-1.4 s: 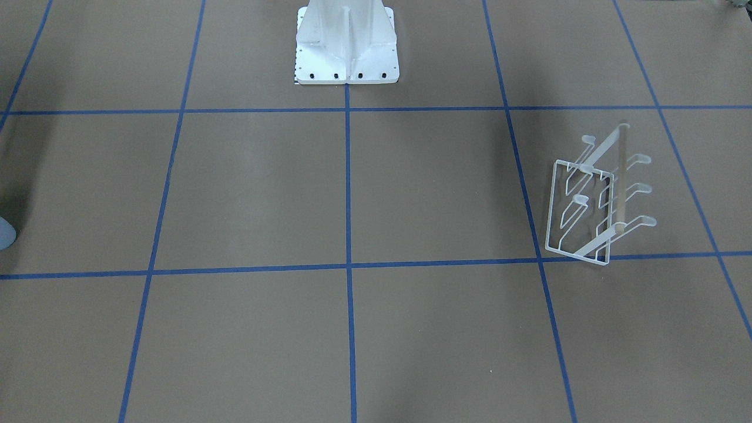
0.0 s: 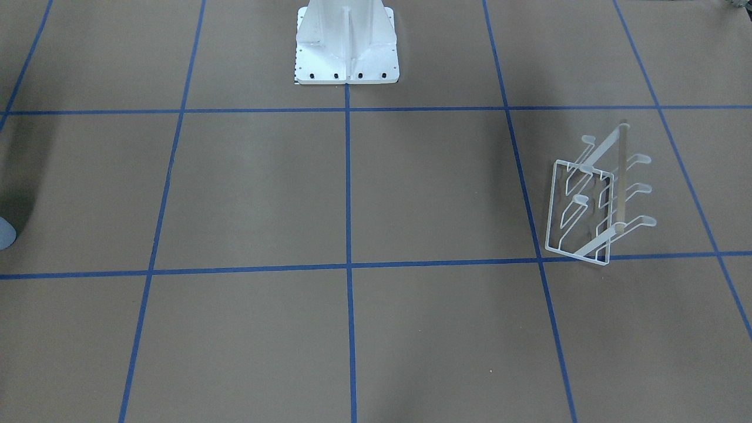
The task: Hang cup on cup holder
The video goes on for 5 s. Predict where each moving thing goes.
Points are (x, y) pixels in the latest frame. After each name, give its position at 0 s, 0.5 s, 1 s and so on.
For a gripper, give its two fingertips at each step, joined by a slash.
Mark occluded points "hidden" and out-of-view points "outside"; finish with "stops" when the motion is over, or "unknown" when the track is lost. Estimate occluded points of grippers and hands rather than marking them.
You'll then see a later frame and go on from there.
light blue cup: (2, 230) (2, 230) (2, 230) (2, 230) (2, 230) (2, 230) (3, 229) (4, 227) (5, 224) (10, 209) (34, 184)

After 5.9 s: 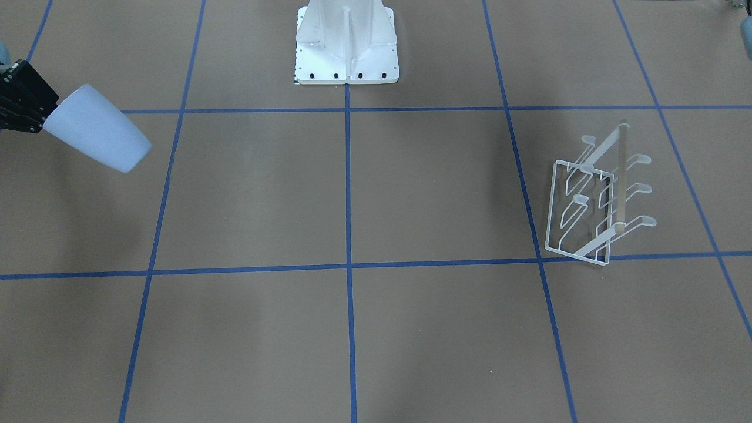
light blue cup: (98, 128) (149, 87) (200, 45) (251, 4) hidden hidden hidden hidden hidden hidden hidden
robot's left gripper: outside/(751, 133) (672, 128)/(675, 100) (549, 93)/(555, 55) (456, 57)/(463, 13) (389, 24)/outside (361, 7)/outside outside outside outside stops
robot's right gripper: (86, 129)/(85, 130) (128, 86)/(127, 88) (186, 32)/(186, 34) outside outside outside outside outside outside outside outside

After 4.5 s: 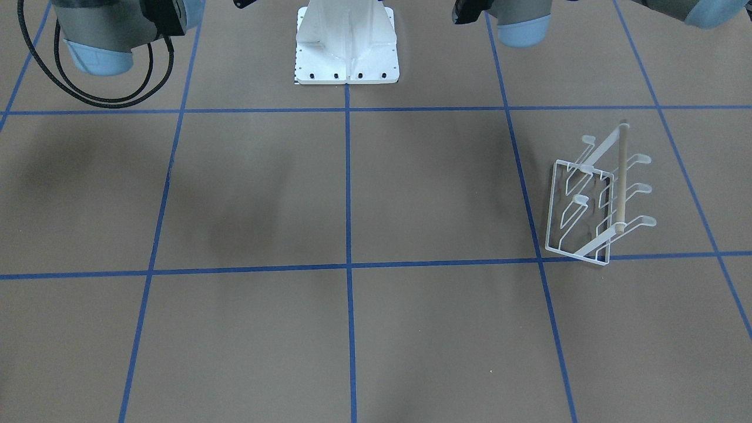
light blue cup: hidden hidden hidden hidden hidden hidden (445, 131) (539, 146) (606, 157) (603, 161) (600, 165)
robot's left gripper: outside outside outside outside (367, 2)/outside (403, 77)/(390, 45) (470, 143)/(445, 122) (575, 166)/(542, 153) (645, 144)/(606, 138) (648, 135)/(608, 134) (628, 151)/(588, 152)
robot's right gripper: outside outside outside outside (219, 26)/(216, 75) (76, 172)/(46, 211) outside outside outside outside outside

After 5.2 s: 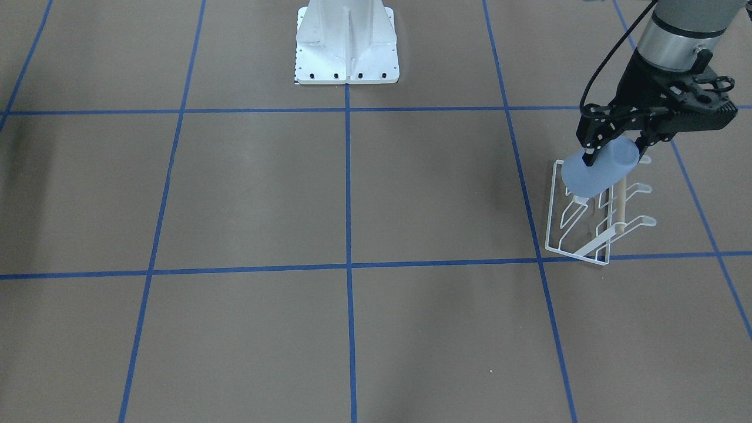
light blue cup: (599, 167) (600, 176) (600, 185) (600, 195) (589, 201) (578, 207) (567, 212) stops
robot's left gripper: (625, 162)/(585, 164) (622, 183)/(583, 185) (624, 191)/(585, 193) (625, 190)/(586, 192) (617, 190)/(580, 192) (608, 193)/(571, 195) (619, 192)/(569, 194) (688, 190)/(632, 189) outside/(743, 172) outside outside

